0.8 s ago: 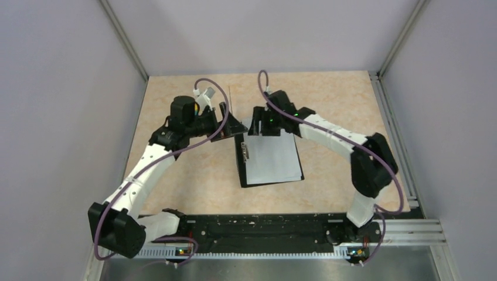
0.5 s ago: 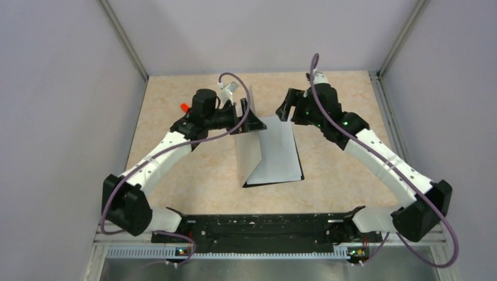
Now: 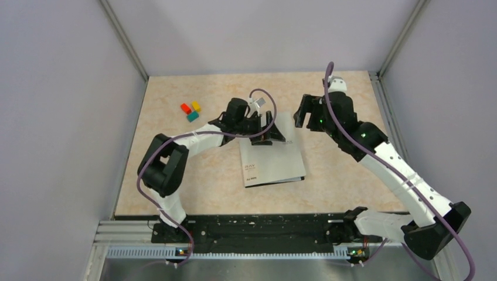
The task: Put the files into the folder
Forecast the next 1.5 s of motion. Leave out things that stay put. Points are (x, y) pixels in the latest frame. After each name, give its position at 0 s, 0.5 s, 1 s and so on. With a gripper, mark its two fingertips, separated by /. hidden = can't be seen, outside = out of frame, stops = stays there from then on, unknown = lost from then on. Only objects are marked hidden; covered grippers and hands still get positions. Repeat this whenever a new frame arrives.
robot's left gripper: (273, 143)/(284, 139) (259, 143)/(275, 140) (219, 124)/(241, 121) (209, 132)/(231, 129)
robot's right gripper: (296, 114)/(317, 116) (290, 118)/(312, 119) (283, 119)/(304, 120) (279, 118)/(300, 120)

